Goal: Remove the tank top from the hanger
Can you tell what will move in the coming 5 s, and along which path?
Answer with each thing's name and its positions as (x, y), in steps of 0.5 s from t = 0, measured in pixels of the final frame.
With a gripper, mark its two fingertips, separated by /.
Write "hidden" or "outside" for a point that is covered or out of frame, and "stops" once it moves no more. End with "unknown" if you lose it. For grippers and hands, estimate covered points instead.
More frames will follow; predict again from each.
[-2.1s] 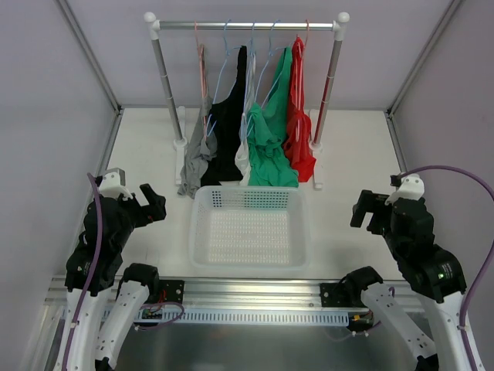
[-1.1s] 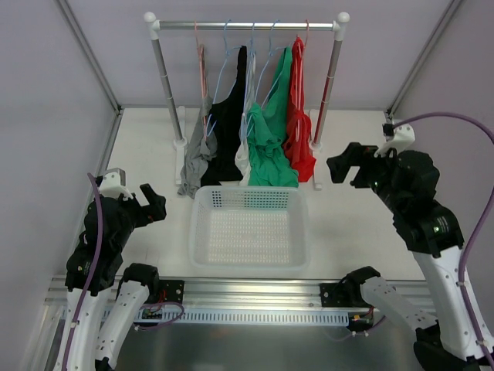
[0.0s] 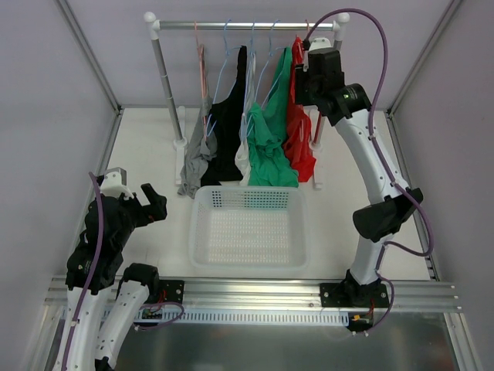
red tank top: (298, 128) (299, 126) (299, 123) (303, 125) (314, 132) (330, 141) (359, 156) (378, 168) (385, 179) (366, 203) (348, 220)
pink wire hanger: (302, 81) (306, 81) (311, 77) (317, 82) (334, 96) (363, 117) (419, 134) (459, 146) (465, 151) (425, 181) (399, 214)
robot's left gripper: (135, 203)/(164, 197) (136, 203)/(165, 197) (137, 203)/(166, 198) (138, 203)/(167, 198) (139, 203)/(168, 199) (140, 203)/(169, 199) (145, 203)/(173, 200) (159, 176)/(185, 182) (184, 158)/(204, 168) (259, 153)/(280, 174) (334, 144)/(356, 168)
robot's right gripper: (298, 94)/(308, 93) (307, 90)/(307, 90) (309, 86)/(309, 86) (317, 92)/(318, 92) (335, 111)/(335, 111) (366, 135)/(367, 135) (423, 144)/(424, 144) (461, 154)/(462, 154) outside (397, 186)/(397, 186) (401, 220)/(402, 219)

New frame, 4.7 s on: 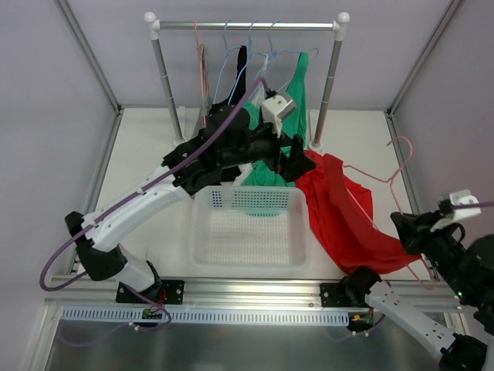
red tank top: (347, 219) (350, 221) (354, 218) (355, 216) (356, 215) (352, 220) (342, 216) (338, 214) stops
pink wire hanger: (391, 206) (404, 218) (410, 214) (413, 210) (417, 210) (421, 178) (427, 112) (425, 127) (404, 154) (359, 135) (332, 95)
robot's left gripper: (294, 143)/(316, 164) (345, 144)/(369, 168) (350, 142)/(369, 159) (354, 145)/(355, 146) (339, 124)/(340, 124) (372, 164)/(373, 164) (365, 172)/(365, 172) (341, 172)/(341, 172) (317, 187)/(341, 196) (271, 127)/(303, 137) (234, 157)/(262, 170)
robot's right gripper: (394, 212)/(394, 212) (411, 224)/(411, 224) (417, 220)/(417, 220) (421, 220)/(421, 219) (421, 236)/(422, 236) (420, 208)/(421, 208) (420, 140)/(421, 140) (438, 151)/(439, 151) (400, 173)/(401, 173) (371, 143)/(372, 143) (332, 105)/(333, 104)

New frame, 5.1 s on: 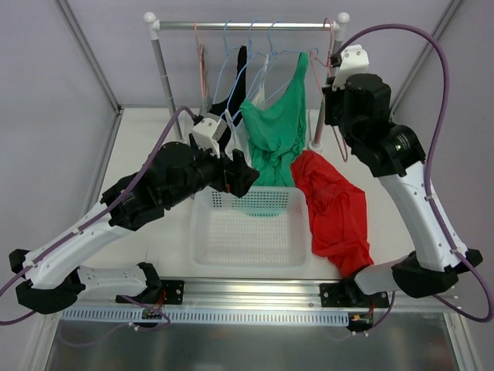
red tank top: (336, 212) (336, 212) (336, 212) (336, 212) (336, 212) (336, 212) (336, 212) (338, 212) (351, 195) (333, 181) (294, 194)
pink wire hanger: (330, 90) (326, 77) (319, 80) (313, 79) (307, 80) (312, 78) (311, 78) (311, 77) (316, 79) (313, 78) (311, 78)
robot's left gripper: (231, 159)/(259, 172) (234, 174)/(260, 189) (243, 179)/(268, 196) (255, 179)/(279, 197) (297, 186)/(316, 207) (334, 201)/(350, 223) (328, 211)/(343, 230) (337, 217)/(338, 218) (367, 177)/(368, 178) (352, 147)/(353, 148) (296, 163)/(297, 164)
robot's right gripper: (332, 98)/(332, 98) (330, 83)/(331, 83) (319, 88)/(320, 88) (313, 100)/(338, 99) (354, 131)/(390, 132) (401, 209)/(439, 210) (388, 222)/(424, 219) (393, 229)/(429, 225) (409, 232)/(445, 233) (428, 233)/(464, 239) (418, 226)/(453, 232)

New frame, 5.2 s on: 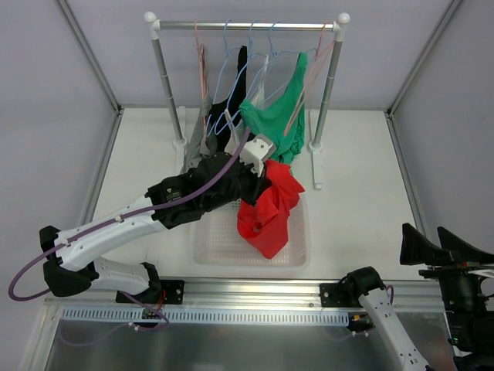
red tank top: (269, 208) (255, 218) (258, 227) stops
robot's left gripper: (269, 179)/(270, 180) (257, 195)/(258, 196) (251, 211)/(273, 222) (221, 166)/(251, 172) (152, 179)/(183, 174) (156, 208)/(185, 213) (157, 212)/(185, 217) stops
robot's right gripper: (408, 223)/(442, 227) (392, 216)/(423, 218) (361, 200)/(392, 200) (333, 181)/(360, 179) (283, 126)/(306, 126) (254, 86)/(272, 87) (249, 82)/(264, 83) (262, 98)/(270, 98) (284, 93)/(287, 93) (273, 98)/(284, 97) (250, 94)/(262, 93)

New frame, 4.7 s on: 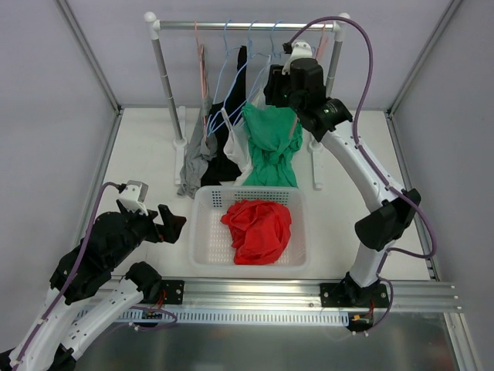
green tank top: (275, 134) (275, 134) (274, 134) (272, 136) (273, 133) (274, 129) (288, 135) (315, 155) (336, 181) (344, 199) (345, 206)
blue wire hanger: (272, 80) (272, 80) (272, 80) (267, 81) (270, 81) (283, 82) (310, 101) (356, 129) (386, 163) (398, 189) (400, 200)
robot's left gripper: (157, 211)/(185, 217) (157, 212)/(185, 217) (157, 212)/(184, 217) (157, 211)/(184, 217) (157, 211)/(184, 217) (157, 211)/(184, 217) (159, 212)/(186, 218) (187, 174)/(210, 189) (293, 142)/(310, 168) (350, 131)/(369, 157) (368, 135)/(368, 135)
robot's right gripper: (265, 90)/(276, 90) (248, 94)/(261, 93) (246, 84)/(262, 84) (257, 90)/(260, 90) (266, 93)/(266, 93) (278, 88)/(278, 88) (305, 117)/(305, 117) (349, 149)/(349, 149) (396, 187)/(396, 187) (397, 220)/(397, 220) (399, 231)/(399, 231)

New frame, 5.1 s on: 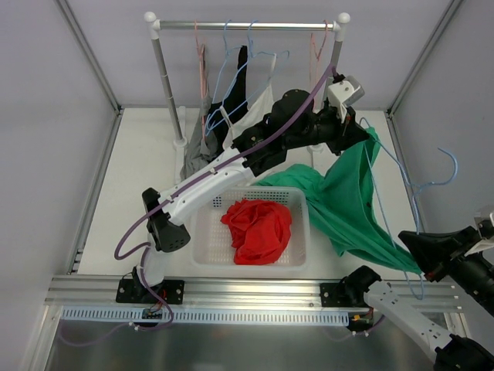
green tank top: (345, 206) (353, 201) (357, 205) (350, 227) (341, 226) (332, 224) stops
blue wire hanger: (401, 201) (412, 208) (437, 203) (442, 153) (435, 122) (431, 105) (368, 144) (321, 133) (312, 84) (309, 70) (302, 72)
robot's left gripper: (368, 134)/(369, 134) (356, 98)/(357, 99) (360, 104)/(361, 104) (373, 194)/(374, 194) (340, 196)/(341, 196) (331, 195)/(340, 200) (274, 149)/(305, 161) (204, 176)/(235, 185) (205, 184)/(235, 193) (217, 195)/(246, 205) (234, 194)/(261, 207)
robot's right gripper: (403, 231)/(403, 231) (413, 242)/(413, 242) (437, 255)/(437, 255) (420, 186)/(420, 186) (395, 123)/(395, 123) (409, 138)/(409, 138) (367, 172)/(367, 172) (319, 149)/(319, 149) (298, 95)/(298, 95) (299, 93)/(299, 93) (292, 105)/(307, 106)

